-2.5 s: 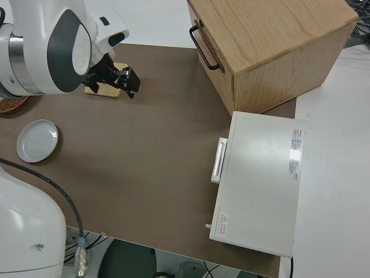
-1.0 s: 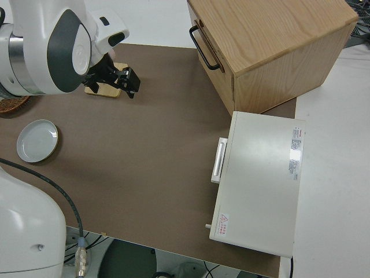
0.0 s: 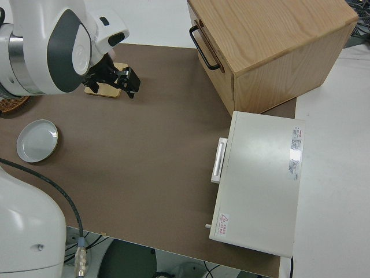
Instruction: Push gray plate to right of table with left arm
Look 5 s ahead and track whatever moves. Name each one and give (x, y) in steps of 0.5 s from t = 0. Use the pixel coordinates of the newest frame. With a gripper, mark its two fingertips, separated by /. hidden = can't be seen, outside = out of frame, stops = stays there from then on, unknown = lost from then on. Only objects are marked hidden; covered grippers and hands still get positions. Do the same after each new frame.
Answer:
gray plate: (38, 141) (38, 141) (38, 141) (38, 141) (38, 141) (38, 141) (38, 141) (38, 141) (40, 141) (48, 142) (56, 144)
left gripper: outside outside (18, 133)/(1, 135) (22, 136)/(5, 139) (24, 139)/(10, 141) (26, 142)/(15, 143) (25, 143)/(18, 143) (24, 143)/(20, 143) (25, 144)/(23, 144) (33, 145)/(31, 146) (41, 147)/(39, 148)

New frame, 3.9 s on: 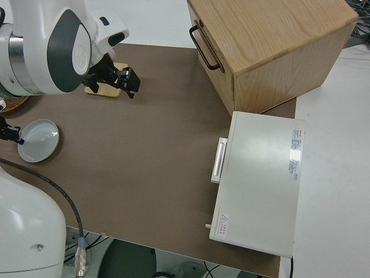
gray plate: (38, 141) (46, 142) (54, 143) (63, 145) (72, 148) (82, 151) (92, 153) (103, 154) (114, 156) (119, 156) (122, 155)
left gripper: (23, 143)/(21, 143) (31, 145)/(29, 145) (39, 147)/(37, 147) (47, 149)/(45, 149) (56, 152)/(55, 153) (66, 155)/(64, 156) (75, 158)/(74, 158) (85, 159)/(84, 160) (95, 161)/(94, 161) (103, 162)/(96, 163) (108, 163)/(93, 165)

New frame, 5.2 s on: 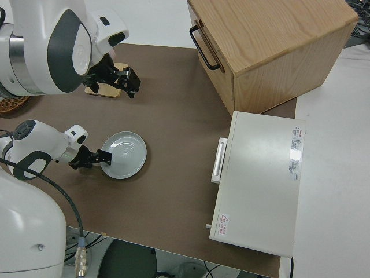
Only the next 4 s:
left gripper: (110, 163)/(91, 166) (97, 159)/(77, 162) (82, 153)/(61, 155) (50, 133)/(28, 135) outside outside outside outside outside

